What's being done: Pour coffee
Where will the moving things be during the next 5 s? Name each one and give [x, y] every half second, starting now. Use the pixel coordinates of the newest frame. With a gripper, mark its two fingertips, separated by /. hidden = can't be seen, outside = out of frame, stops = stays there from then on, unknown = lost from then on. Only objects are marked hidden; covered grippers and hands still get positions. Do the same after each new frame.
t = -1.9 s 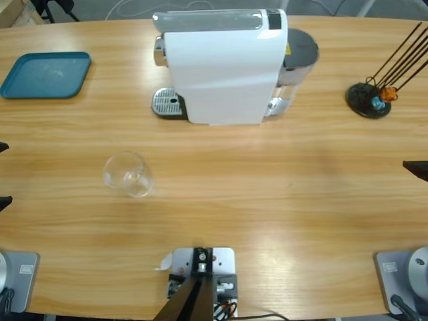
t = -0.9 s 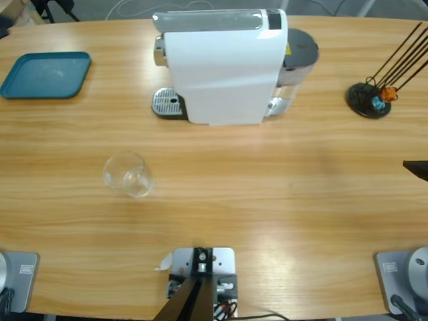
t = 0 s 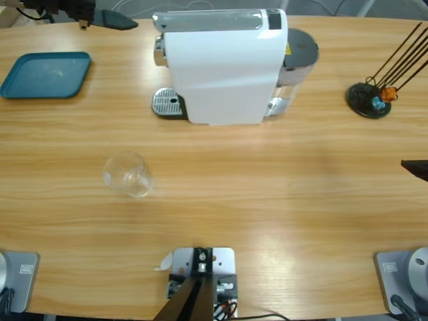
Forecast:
silver coffee machine lever: [207, 21] [207, 21] [207, 21] [207, 21] [224, 11] [255, 8] stops
robot's left gripper: [115, 11]/outside [128, 13]/outside outside [137, 6]/[137, 6] outside outside outside [7, 78]/[36, 120] outside/[25, 118] outside/[26, 115] outside/[27, 110]
robot's right gripper: [416, 155]/outside [412, 154]/outside [412, 154]/outside [412, 154]/outside [412, 154]/outside [412, 152]/outside outside [406, 90]/outside [383, 100]/[409, 102] [387, 97]/[405, 99] [386, 99]/[393, 99]

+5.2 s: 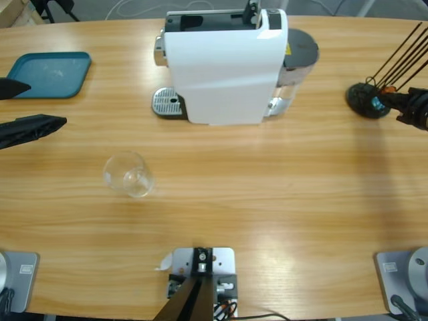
orange coffee capsule: [389, 93] [393, 88] [400, 83] [389, 94] [389, 94] [389, 94] [389, 93] [389, 93] [391, 89] [407, 74] [419, 63]
robot's left gripper: outside/[28, 110] [0, 83]/[29, 114] [5, 87]/[32, 118] [10, 92]/[37, 123] [11, 92]/[37, 122] [11, 92]/[37, 122] [10, 88]/[37, 118] [10, 81]/[36, 111] [10, 82]/[36, 110] [17, 91]/[43, 120] [21, 96]/[46, 125]
robot's right gripper: [388, 99]/[392, 99] [397, 91]/[401, 91] outside [423, 76]/outside [387, 92]/[417, 95] [381, 97]/[405, 99] [387, 96]/[401, 98] [388, 97]/[394, 98] [392, 97]/[392, 97] [411, 82]/[411, 82] outside

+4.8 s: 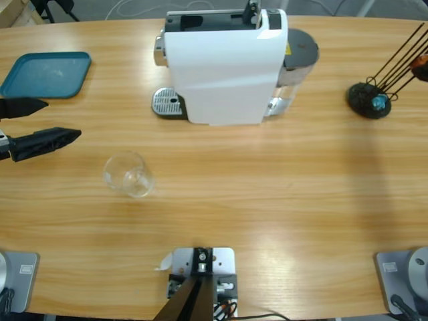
orange coffee capsule: [419, 63] hidden hidden hidden [160, 2] [173, 3] [179, 9] [185, 15] hidden hidden hidden
robot's left gripper: [20, 96]/[46, 124] [22, 97]/[47, 126] outside/[10, 131] outside outside outside outside outside outside outside outside
robot's right gripper: [424, 70]/[424, 70] outside outside outside outside outside [187, 13]/[187, 13] [190, 14]/[190, 14] [186, 21]/[193, 7] [182, 22]/outside outside

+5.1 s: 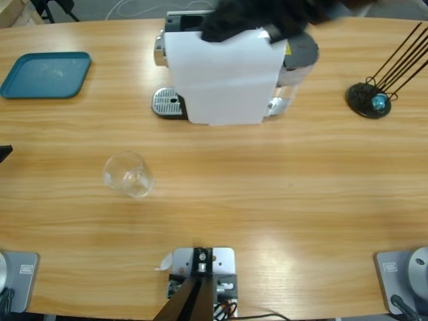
clear glass cup: [128, 175] [128, 175] [128, 175] [129, 175] [130, 175] [127, 171] [121, 160] [109, 141] [100, 116] [118, 92] [137, 86]
robot's left gripper: outside outside [36, 161]/[54, 197] [74, 169]/[100, 203] [87, 165]/[118, 194] [100, 167]/[127, 189] [111, 162]/[125, 171] [105, 147]/[105, 147] [72, 100]/[72, 100] [92, 61]/[92, 61] [121, 75]/[121, 75]
robot's right gripper: [205, 18]/[205, 18] [287, 120]/[327, 74] [316, 132]/[356, 89] [333, 138]/[374, 95] [333, 141]/[374, 97] [329, 142]/[370, 99] [331, 142]/[371, 98] [329, 139]/[369, 95] [318, 133]/[358, 91] [320, 143]/[357, 100] [335, 137]/[374, 95]

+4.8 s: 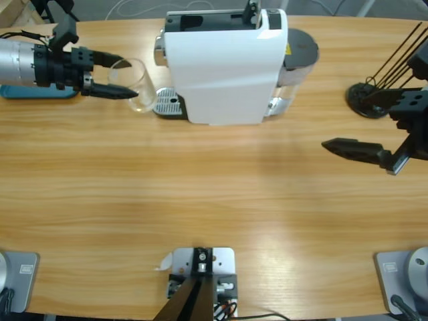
silver coffee machine lever: [255, 8] [255, 8] [255, 8] [255, 8] [255, 8] [255, 8] [255, 8] [255, 8] [255, 8] [251, 7] [244, 7]
clear glass cup: [132, 85] [145, 88] [155, 83] [158, 84] [159, 86] stops
robot's left gripper: [115, 70]/[115, 70] [131, 77]/[131, 77] [142, 66]/[142, 66] [146, 68]/[146, 68] [148, 72]/[148, 72] [146, 55]/[151, 90] [138, 55]/[144, 87] [83, 75]/[93, 107] outside/[7, 145] outside/[13, 143] outside/[13, 140]
robot's right gripper: [329, 139]/[368, 96] [344, 141]/[384, 99] [345, 142]/[384, 99] [340, 137]/[379, 95] [339, 137]/[378, 94] [339, 135]/[379, 94] [335, 136]/[374, 95] [411, 17]/[411, 17] outside outside outside

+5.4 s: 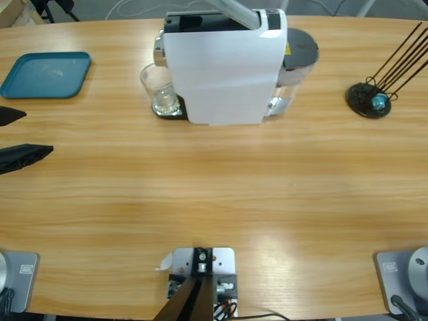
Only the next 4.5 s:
silver coffee machine lever: [230, 7] [208, 12] [207, 19] stops
robot's left gripper: outside/[13, 140] outside/[12, 135] outside/[12, 135] outside/[12, 136] [1, 100]/[25, 131] [8, 99]/[33, 129] [21, 94]/[47, 122] [24, 90]/[50, 118] [26, 94]/[52, 122] [31, 94]/[57, 122]
robot's right gripper: outside [160, 1]/[160, 1] [167, 23]/[167, 23] [161, 19]/[217, 13] outside outside outside outside outside outside

